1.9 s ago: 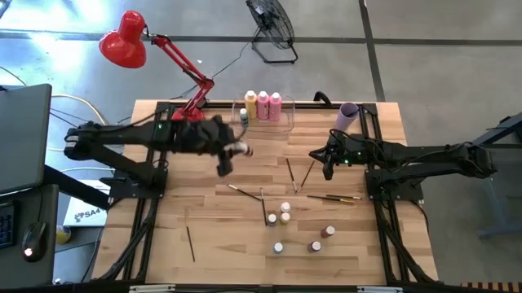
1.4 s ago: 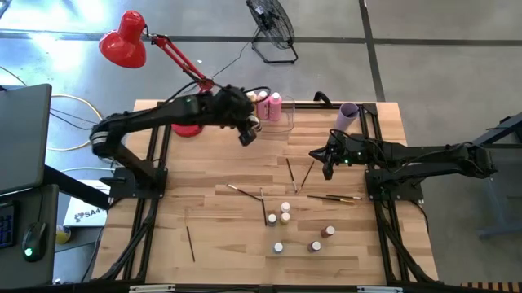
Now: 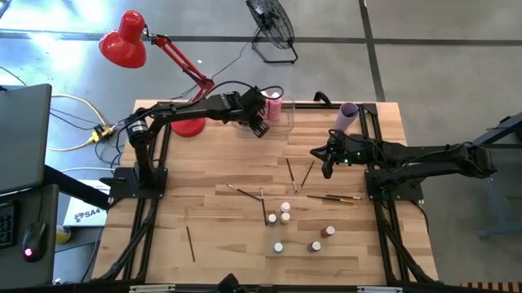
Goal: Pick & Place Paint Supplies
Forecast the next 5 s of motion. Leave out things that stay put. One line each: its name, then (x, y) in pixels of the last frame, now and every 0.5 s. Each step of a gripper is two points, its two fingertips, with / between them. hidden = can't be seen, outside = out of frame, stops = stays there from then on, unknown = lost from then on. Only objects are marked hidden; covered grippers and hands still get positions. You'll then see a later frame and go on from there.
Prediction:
robot's left gripper: (255, 116)/(259, 120) (253, 119)/(257, 123) (253, 118)/(257, 122) (252, 117)/(258, 122) (253, 116)/(259, 121) (253, 115)/(259, 121) (258, 116)/(264, 122) (263, 125)/(263, 125) (263, 127)/(264, 128) (240, 136)/(240, 136) (252, 141)/(252, 141)

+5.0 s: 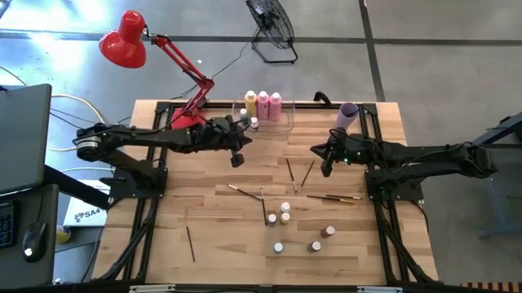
robot's left gripper: (252, 141)/(252, 141) (261, 134)/(261, 134) (259, 127)/(259, 127) stops

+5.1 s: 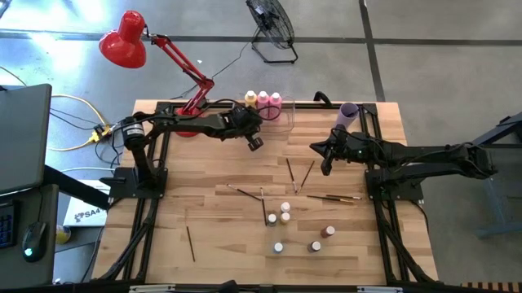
robot's left gripper: (255, 127)/(255, 127) (252, 121)/(252, 121) (254, 123)/(254, 123) (251, 123)/(251, 123) (252, 120)/(252, 120) (254, 122)/(254, 122) (260, 122)/(260, 122) (243, 119)/(243, 119) (240, 120)/(240, 120) (233, 124)/(233, 124) (238, 118)/(238, 118)

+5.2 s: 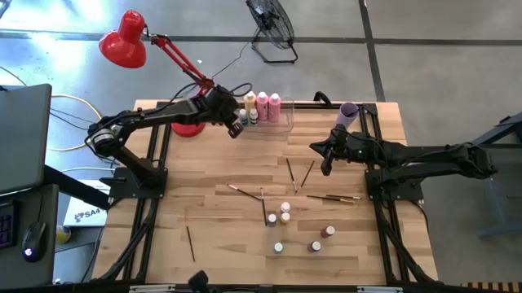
robot's left gripper: (238, 117)/(238, 117) (239, 120)/(239, 120) (237, 116)/(237, 116) (238, 116)/(238, 116) (238, 115)/(238, 115) (241, 112)/(241, 112) (233, 127)/(233, 127) (231, 143)/(231, 143) (245, 179)/(245, 179) (248, 183)/(248, 184) (256, 183)/(252, 191)

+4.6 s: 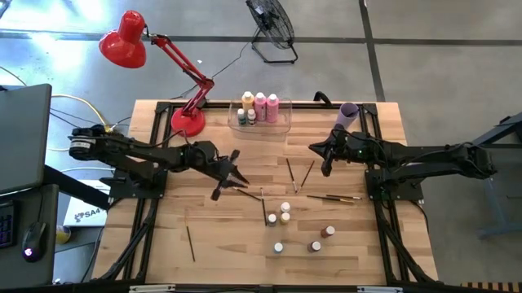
robot's left gripper: (249, 185)/(248, 188) (257, 185)/(253, 194) (259, 186)/(256, 196) (267, 204)/(262, 213) (272, 205)/(268, 215) (273, 213)/(268, 222) (275, 213)/(269, 224) stops

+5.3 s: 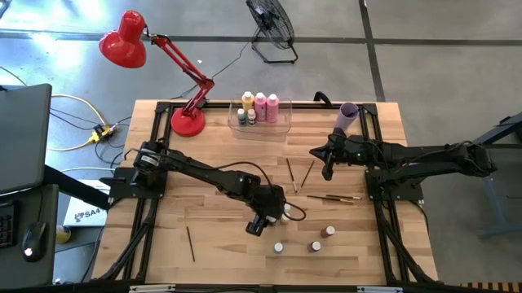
robot's left gripper: (277, 215)/(272, 226) (276, 216)/(274, 223) (273, 217)/(271, 223) (272, 201)/(270, 207) (265, 160)/(264, 167) (259, 109)/(260, 116) (259, 116)/(261, 122) (254, 113)/(257, 118) (258, 115)/(261, 120) (261, 119)/(264, 124) (258, 122)/(261, 126)

